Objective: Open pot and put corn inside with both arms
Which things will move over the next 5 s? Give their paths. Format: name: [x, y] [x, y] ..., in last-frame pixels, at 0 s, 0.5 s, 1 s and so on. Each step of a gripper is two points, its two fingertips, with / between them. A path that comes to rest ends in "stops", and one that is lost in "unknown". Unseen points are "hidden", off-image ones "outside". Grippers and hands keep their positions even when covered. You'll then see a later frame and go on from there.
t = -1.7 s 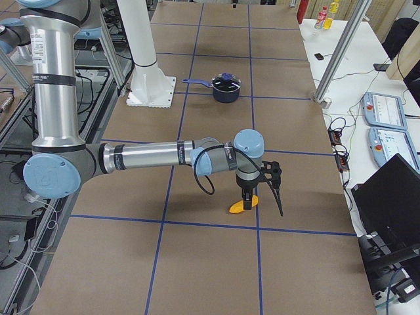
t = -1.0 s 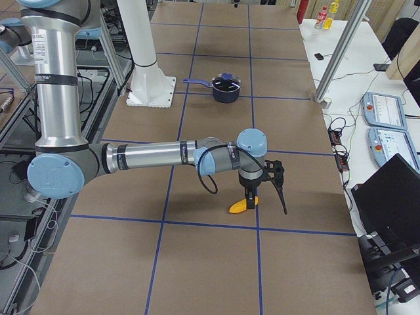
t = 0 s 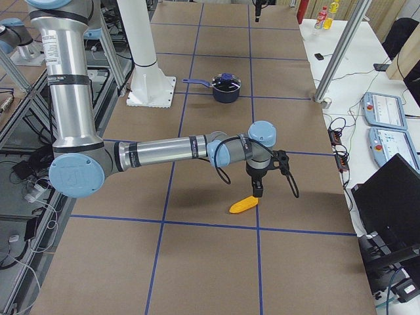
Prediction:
yellow corn cob: [243, 205] [243, 205] [243, 205] [243, 205] [243, 205] [243, 205] [243, 205] [244, 204] [246, 201] [248, 199] [253, 191]
right gripper: [258, 197]/[257, 194] [259, 201]/[255, 197] [259, 204]/[253, 199] [257, 207]/[251, 201] [256, 210]/[248, 203] [254, 212]/[247, 204] [252, 212]/[246, 204] [252, 211]/[247, 203] [252, 208]/[248, 201] [253, 206]/[249, 199] [258, 197]/[253, 190]
left gripper: [257, 22]/[257, 20] [252, 39]/[252, 36] [248, 52]/[248, 49] [244, 57]/[244, 54] [241, 62]/[241, 58] [239, 65]/[239, 61] [239, 65]/[239, 61] [239, 66]/[239, 62] [239, 66]/[239, 62] [238, 66]/[238, 62] [234, 69]/[235, 65]

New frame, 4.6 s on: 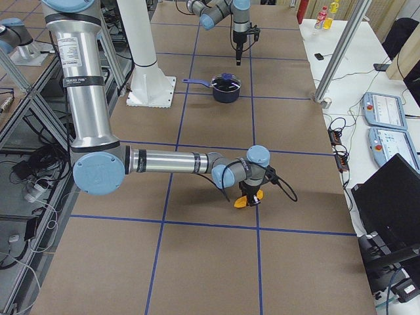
yellow corn cob: [249, 199] [254, 190] [259, 180] [263, 173] [263, 172] [263, 171] [262, 164] [260, 151] [258, 138] [248, 113] [238, 93]
glass lid with blue knob: [226, 81] [226, 81] [226, 81] [226, 81] [226, 81] [226, 81] [228, 80] [230, 77] [232, 74] [236, 66] [241, 57]
right gripper: [253, 205]/[249, 198] [258, 196]/[254, 189] [263, 187]/[258, 180] [268, 178]/[262, 172] [268, 178]/[262, 171] [268, 177]/[262, 171] [266, 169]/[261, 163] [264, 155]/[259, 150] [262, 142]/[257, 136] [251, 117]/[246, 112] [241, 96]/[236, 91]
left gripper: [238, 66]/[238, 62] [234, 70]/[234, 66] [229, 74]/[230, 70] [225, 78]/[227, 74] [224, 78]/[227, 75] [224, 78]/[227, 75] [225, 77]/[228, 74] [227, 74]/[230, 72] [229, 72]/[232, 69] [234, 63]/[237, 60] [239, 54]/[242, 51]

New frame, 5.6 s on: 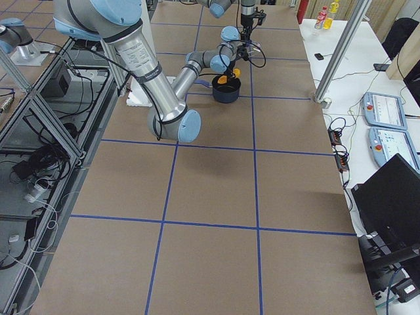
yellow corn cob: [229, 76] [229, 86] [229, 88] stops
glass lid with blue knob: [245, 49] [248, 42] [244, 41] [238, 42] [234, 42] stops
right gripper: [232, 79]/[228, 74] [234, 76]/[227, 71] [237, 78]/[231, 73] [241, 79]/[236, 75] [244, 81]/[240, 78] [245, 83]/[241, 80] [246, 85]/[242, 83] [247, 89]/[244, 87] [254, 113]/[252, 112] [261, 137]/[259, 136] [263, 163]/[261, 162]
left gripper: [243, 45]/[247, 43] [246, 38]/[250, 36] [242, 38]/[245, 36] [237, 38]/[240, 36] [233, 38]/[236, 36] [233, 39]/[236, 36] [232, 39]/[236, 36] [234, 37]/[237, 33] [238, 27]/[240, 24] [242, 16]/[243, 15] [244, 9]/[245, 8]

